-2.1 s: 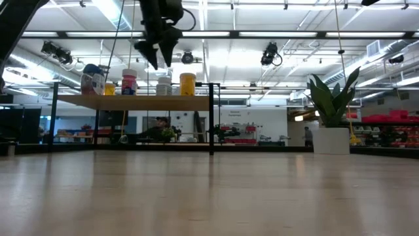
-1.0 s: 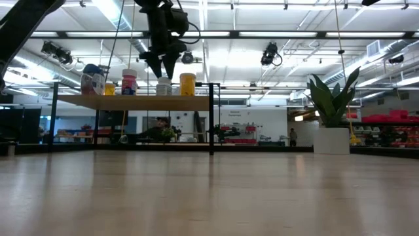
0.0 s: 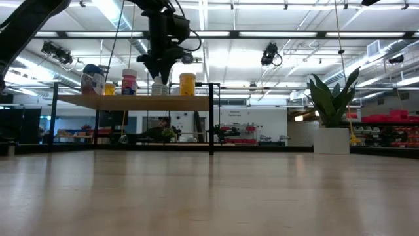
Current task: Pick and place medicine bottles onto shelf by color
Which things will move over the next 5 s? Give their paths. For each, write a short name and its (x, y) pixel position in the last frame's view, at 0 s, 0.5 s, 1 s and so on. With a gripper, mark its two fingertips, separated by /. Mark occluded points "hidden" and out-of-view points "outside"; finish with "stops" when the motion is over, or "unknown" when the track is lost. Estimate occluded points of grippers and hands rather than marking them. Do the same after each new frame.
robot's left gripper: (157, 84)/(164, 84) (154, 84)/(161, 84) (153, 84)/(163, 85) (153, 64)/(167, 62) (182, 26)/(197, 13) (186, 5)/outside outside outside outside outside outside
robot's right gripper: outside/(366, 5) outside/(366, 5) outside/(366, 5) outside/(379, 5) outside outside outside outside outside outside outside

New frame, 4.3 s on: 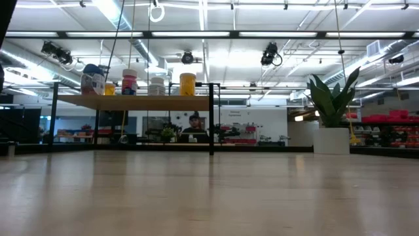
white bottle with blue label: hidden hidden hidden (401, 159) (315, 157) (243, 156) (243, 156) (244, 155) (244, 155) (244, 155) (246, 149)
robot's left gripper: outside outside outside outside outside outside outside (236, 38)/(212, 2) (236, 102)/(217, 91) (248, 146)/(229, 152) (230, 160)/(226, 167)
robot's right gripper: outside outside outside outside (302, 137)/(310, 144) (295, 116)/(302, 134) outside/(394, 92) outside outside outside outside

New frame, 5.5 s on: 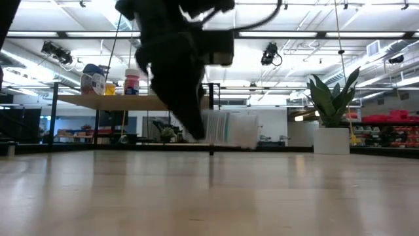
white bottle with blue label: (221, 128) (221, 11) (216, 4) (215, 1) (215, 0) (215, 0) (215, 0) (230, 13) (248, 30) (265, 74) (270, 122)
robot's left gripper: (203, 140)/(200, 140) (206, 38)/(213, 18) (205, 13)/outside (206, 13)/outside (205, 12)/outside (204, 12)/outside (204, 14)/outside (184, 18)/outside outside outside outside
robot's right gripper: outside outside outside outside outside outside outside outside outside/(259, 11) (276, 57)/(289, 69) (271, 96)/(285, 104)

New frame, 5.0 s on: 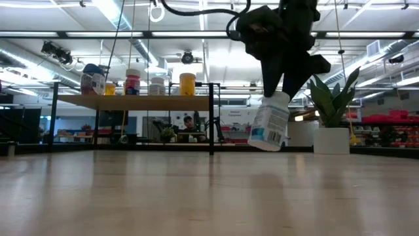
white bottle with blue label: (270, 122) (274, 131) (276, 136) (276, 136) (276, 136) (276, 136) (276, 136) (276, 136) (275, 136) (274, 131) (272, 106)
robot's left gripper: outside outside (197, 8)/outside (243, 42)/(255, 21) (266, 68)/(276, 55) (272, 87)/(280, 77) (272, 106)/(280, 100) (275, 108)/(283, 103) (275, 114)/(285, 111) (273, 119)/(282, 117) (273, 119)/(281, 116)
robot's right gripper: (271, 96)/(285, 104) (261, 93)/(281, 105) (298, 44)/(316, 63) (392, 31)/(411, 47) outside outside outside outside outside outside outside

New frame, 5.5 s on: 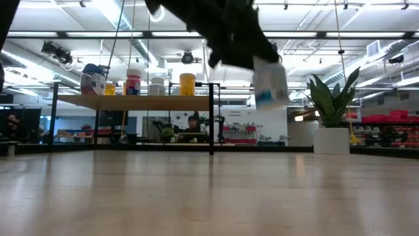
white bottle with blue label: (270, 81) (225, 73) (180, 65) (162, 69) (156, 80) (160, 83) stops
robot's left gripper: (267, 72)/(276, 64) (216, 68)/(227, 62) (178, 54)/(190, 49) (159, 62)/(172, 60) (153, 71)/(166, 70) (156, 76)/(170, 75) (154, 76)/(173, 75) (161, 33)/(179, 25) outside outside (104, 2)/(104, 2)
robot's right gripper: outside outside (335, 45)/(355, 54) (304, 55)/(317, 60) (295, 59)/(309, 64) (295, 59)/(308, 64) (295, 59)/(309, 64) (293, 36)/(302, 44) (297, 7)/(298, 11) (286, 0)/(286, 0) (297, 41)/(297, 41)

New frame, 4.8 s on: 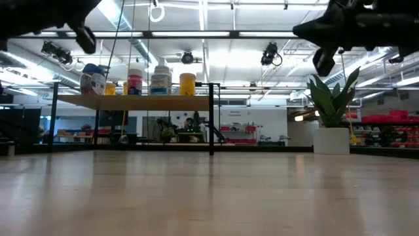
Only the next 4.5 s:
robot's left gripper: outside (96, 19)/(96, 19) (99, 28)/(97, 25) (99, 31)/(97, 29) (98, 51)/(96, 49) (98, 51)/(96, 49) (98, 52)/(96, 49) (99, 47)/(97, 45) stops
robot's right gripper: (291, 34)/(291, 34) (304, 47)/(304, 47) (300, 34)/(299, 36) outside (320, 7)/(319, 8) (326, 26)/(325, 28) (321, 76)/(320, 77) (323, 22)/(322, 24) outside outside

